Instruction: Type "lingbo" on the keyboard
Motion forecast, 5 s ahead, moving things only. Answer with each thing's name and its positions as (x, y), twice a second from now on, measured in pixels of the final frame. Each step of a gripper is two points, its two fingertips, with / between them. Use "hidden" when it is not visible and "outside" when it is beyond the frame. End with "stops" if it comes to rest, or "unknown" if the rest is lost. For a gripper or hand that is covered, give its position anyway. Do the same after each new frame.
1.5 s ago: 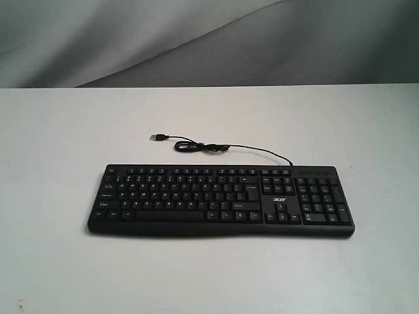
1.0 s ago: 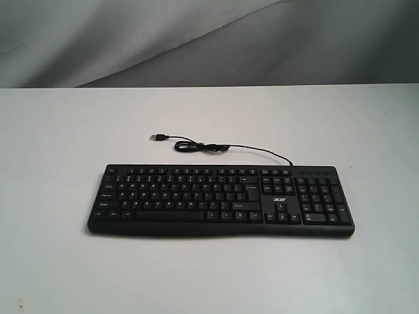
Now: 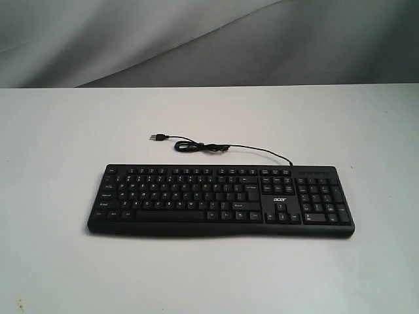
robot's right gripper: outside outside (362, 149)/(362, 149) (293, 144)/(293, 144) (208, 156)/(208, 156) (196, 167)/(196, 167) (207, 180)/(207, 180) (206, 184)/(206, 184) (204, 189)/(204, 189) stops

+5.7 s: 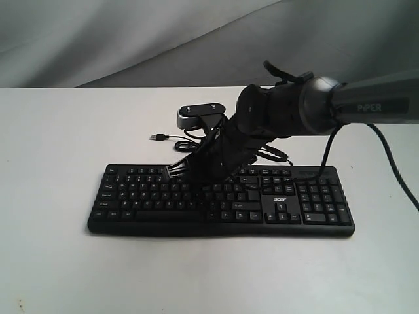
robot's right gripper: (192, 181)/(192, 181) (191, 183)/(191, 183) (190, 183)/(190, 183) (192, 183)/(192, 183) (192, 183)/(192, 183) (192, 184)/(192, 184) (172, 186)/(172, 186) (177, 197)/(177, 197) (175, 199)/(175, 199) stops

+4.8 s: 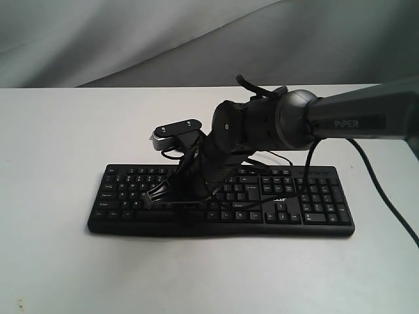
robot's right gripper: (175, 202)/(175, 202) (175, 202)/(175, 202) (177, 201)/(177, 201) (173, 188)/(173, 188) (161, 180)/(161, 180) (159, 190)/(159, 190) (158, 189)/(158, 189) (159, 191)/(159, 191) (158, 188)/(158, 188) (161, 193)/(161, 193) (163, 196)/(163, 196)

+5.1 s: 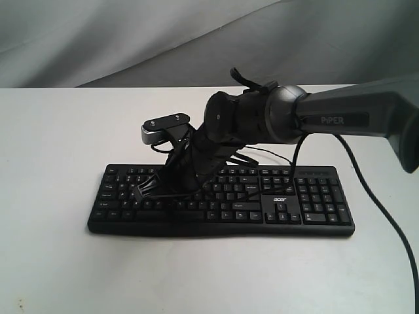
robot's right gripper: (163, 196)/(163, 196) (165, 198)/(165, 198) (164, 198)/(164, 198) (178, 174)/(178, 174) (202, 181)/(202, 181) (201, 177)/(201, 177) (201, 183)/(201, 183) (205, 138)/(205, 138) (294, 63)/(294, 63) (361, 31)/(361, 31) outside

